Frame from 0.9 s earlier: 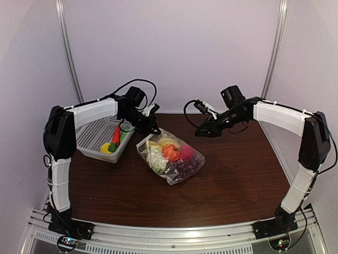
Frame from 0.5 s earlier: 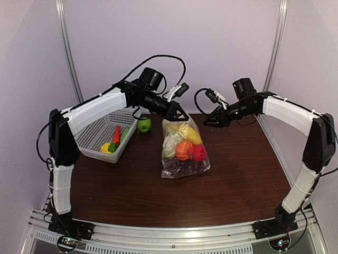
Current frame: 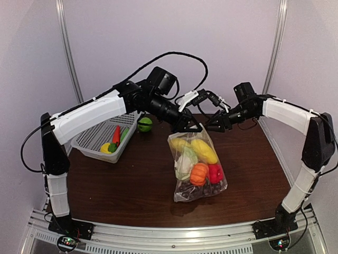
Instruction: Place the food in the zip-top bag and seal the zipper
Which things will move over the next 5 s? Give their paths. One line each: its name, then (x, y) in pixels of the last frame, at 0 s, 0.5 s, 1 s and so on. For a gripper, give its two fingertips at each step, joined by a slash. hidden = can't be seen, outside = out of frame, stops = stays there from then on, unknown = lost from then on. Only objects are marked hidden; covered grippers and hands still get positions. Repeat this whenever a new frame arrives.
clear zip-top bag of toy food: (197, 165) (187, 155) (185, 164) (185, 164) (195, 139) (187, 147) (189, 147) (188, 149) (188, 153) (188, 156) (188, 157)
robot's left gripper: (201, 130)/(201, 130) (194, 132)/(194, 132) (194, 130)/(195, 130) (192, 131)/(192, 131) (176, 131)/(181, 144) (159, 129)/(172, 142) (184, 102)/(195, 113) (194, 119)/(196, 121) (196, 127)/(196, 127) (196, 130)/(196, 130) (196, 130)/(197, 131)
robot's right gripper: (204, 129)/(206, 124) (207, 142)/(202, 137) (198, 139)/(193, 135) (193, 139)/(193, 139) (199, 119)/(199, 119) (199, 121)/(199, 121) (200, 122)/(200, 122) (201, 124)/(201, 124) (200, 120)/(201, 114) (201, 130)/(200, 125) (200, 130)/(199, 128)

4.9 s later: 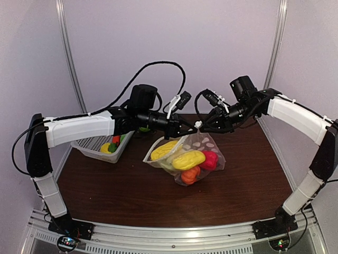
clear zip-top bag of toy food: (188, 157) (189, 156) (191, 154) (191, 155) (191, 155) (191, 155) (191, 153) (194, 145) (203, 140) (208, 138) (207, 141)
robot's left gripper: (196, 130)/(197, 131) (197, 123)/(199, 127) (200, 118)/(201, 120) (199, 120)/(201, 124) (198, 123)/(199, 125) (198, 125)/(198, 126) (198, 123)/(198, 124) (192, 126)/(192, 126) (181, 132)/(181, 133) (174, 138)/(174, 139) (172, 137)/(172, 137)
robot's right gripper: (200, 130)/(199, 128) (198, 129)/(198, 129) (199, 129)/(199, 129) (199, 129)/(199, 129) (199, 129)/(199, 129) (199, 129)/(199, 129) (199, 128)/(199, 128) (211, 116)/(211, 116) (224, 108)/(224, 108) (228, 108)/(228, 108) (227, 108)/(227, 107)

